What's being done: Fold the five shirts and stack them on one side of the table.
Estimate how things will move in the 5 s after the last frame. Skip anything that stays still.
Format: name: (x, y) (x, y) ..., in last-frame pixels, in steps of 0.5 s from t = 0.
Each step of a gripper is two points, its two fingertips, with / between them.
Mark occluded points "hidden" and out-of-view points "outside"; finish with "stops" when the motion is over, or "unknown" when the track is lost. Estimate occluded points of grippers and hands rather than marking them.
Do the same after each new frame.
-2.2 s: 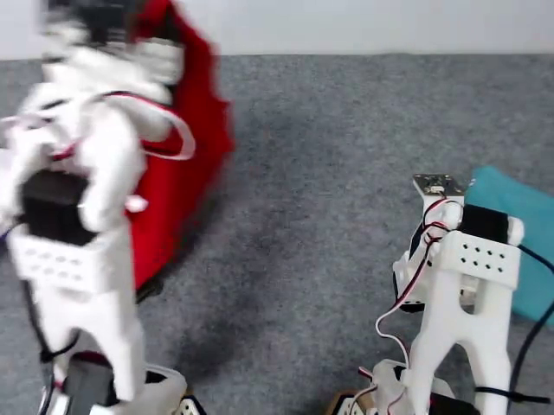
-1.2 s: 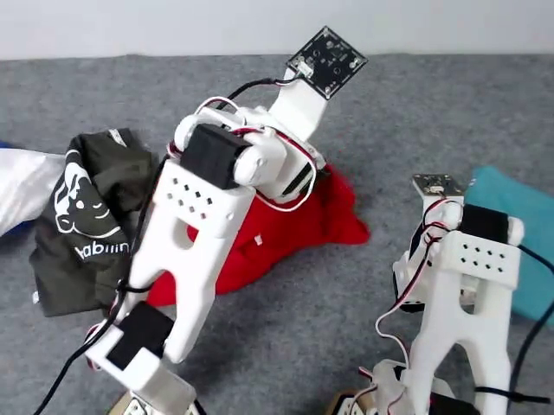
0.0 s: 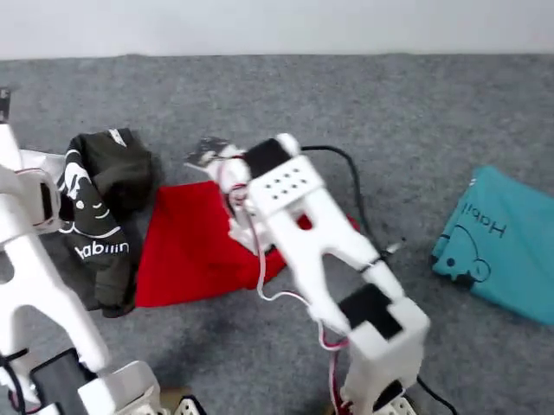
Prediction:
red shirt: (238, 233) (238, 233) (239, 233) (240, 232) (246, 232) (244, 233) (241, 233) (241, 233) (244, 231) (249, 229) (255, 227)
left gripper: (52, 229)/(71, 218) (48, 231)/(68, 220) (48, 231)/(68, 220) (48, 231)/(68, 220) (55, 237)/(74, 227) (54, 233)/(72, 222) (49, 232)/(68, 218) (57, 239)/(75, 228) (59, 237)/(77, 225) (116, 240)/(139, 240) (185, 245)/(216, 259)
right gripper: (251, 255)/(273, 244) (229, 273)/(247, 259) (255, 260)/(264, 254) (339, 207)/(348, 204) (372, 206)/(383, 203) (351, 265)/(377, 255) (309, 279)/(350, 261) (303, 275)/(333, 255) (317, 246)/(330, 240) (348, 237)/(356, 234) (383, 232)/(390, 230)

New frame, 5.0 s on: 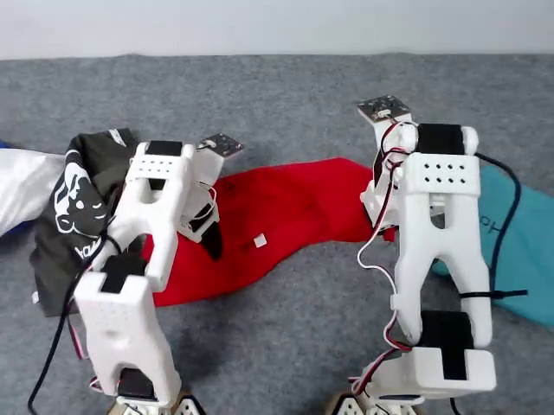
red shirt: (255, 227) (257, 224) (259, 222) (264, 220) stops
left gripper: (185, 245)/(216, 259) (185, 231)/(204, 239) (184, 216)/(192, 220) (187, 218)/(196, 220) (188, 243)/(209, 256) (188, 257)/(213, 275) (188, 261)/(209, 278) (187, 253)/(198, 261) (188, 242)/(194, 246) (189, 238)/(195, 242) (186, 233)/(192, 237)

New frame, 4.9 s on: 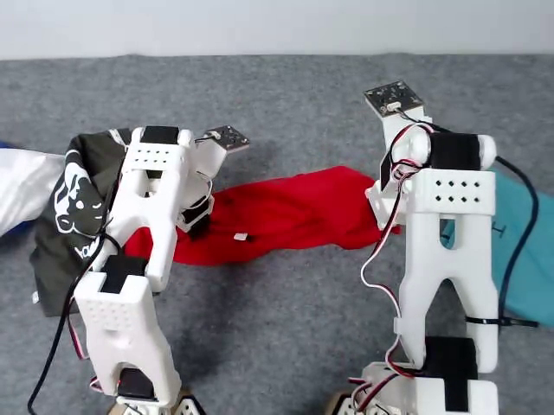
red shirt: (263, 218) (262, 218) (263, 217) (264, 216) (271, 182) (277, 128) (284, 109) (282, 150) (296, 209) (298, 223) (295, 190)
left gripper: (188, 235)/(194, 239) (179, 222)/(184, 226) (178, 212)/(183, 215) (176, 202)/(182, 205) (155, 142)/(160, 145) (119, 55)/(125, 57) (74, 15)/(82, 15) (26, 33)/(36, 33) (98, 91)/(104, 92) (154, 130)/(159, 131) (164, 95)/(170, 97)
right gripper: (388, 225)/(395, 223) (385, 228)/(392, 227) (388, 220)/(395, 218) (390, 211)/(397, 209) (413, 138)/(421, 136) (448, 44)/(457, 41) (491, 36)/(502, 34) (526, 79)/(537, 77) (488, 92)/(497, 91) (430, 108)/(437, 105) (399, 74)/(405, 71)

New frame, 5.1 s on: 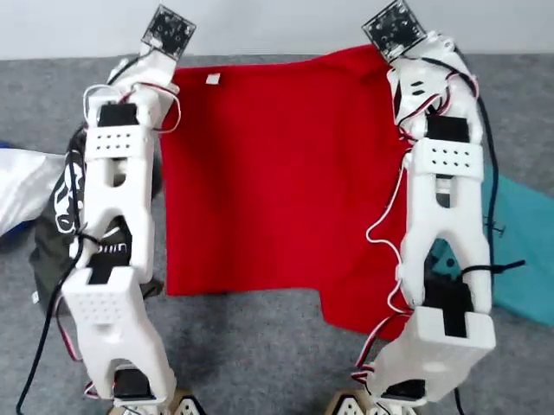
red shirt: (294, 182) (298, 210) (301, 233) (302, 242) stops
left gripper: (164, 85)/(170, 86) (156, 145)/(161, 148) (166, 207)/(171, 210) (164, 242)/(169, 244) (161, 252)/(170, 254) (162, 250)/(175, 252) (163, 249)/(180, 251) (278, 262)/(294, 277) (352, 294)/(362, 318) (358, 311)/(365, 333) (368, 309)/(372, 314)
right gripper: (394, 65)/(401, 62) (394, 115)/(401, 113) (396, 191)/(403, 188) (391, 263)/(399, 261) (400, 293)/(410, 292) (419, 296)/(432, 295) (437, 298)/(454, 298) (487, 316)/(503, 318) (498, 320)/(512, 322) stops

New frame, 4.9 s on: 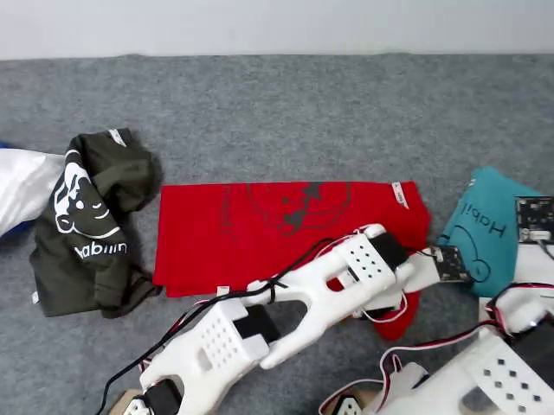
red shirt: (300, 244) (297, 240) (291, 237) (286, 233) stops
left gripper: (365, 312)/(369, 317) (381, 296)/(384, 301) (357, 266)/(361, 271) (333, 237)/(338, 241) (313, 215)/(329, 223) (305, 216)/(325, 229) (286, 218)/(302, 231) (287, 217)/(303, 229) (288, 217)/(304, 228) (288, 215)/(303, 227) (286, 214)/(300, 224)

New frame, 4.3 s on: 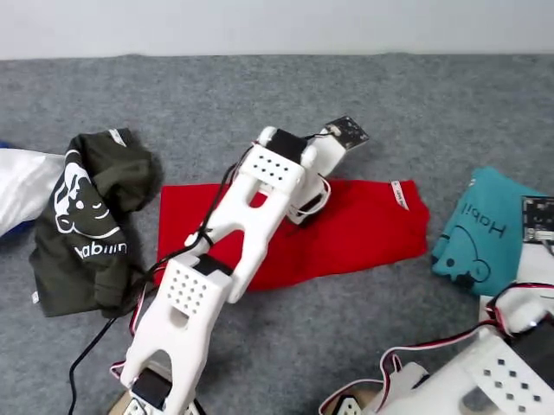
red shirt: (286, 233) (286, 233) (286, 233) (286, 233) (286, 233) (286, 233) (286, 233) (286, 233) (281, 232) (276, 231) (271, 229)
left gripper: (289, 216)/(305, 227) (287, 214)/(302, 225) (285, 212)/(299, 223) (283, 209)/(297, 219) (284, 198)/(300, 208) (285, 188)/(302, 198) (191, 190)/(220, 195) (147, 223)/(180, 230) (147, 230)/(173, 235) (153, 229)/(169, 233) (158, 229)/(166, 231)

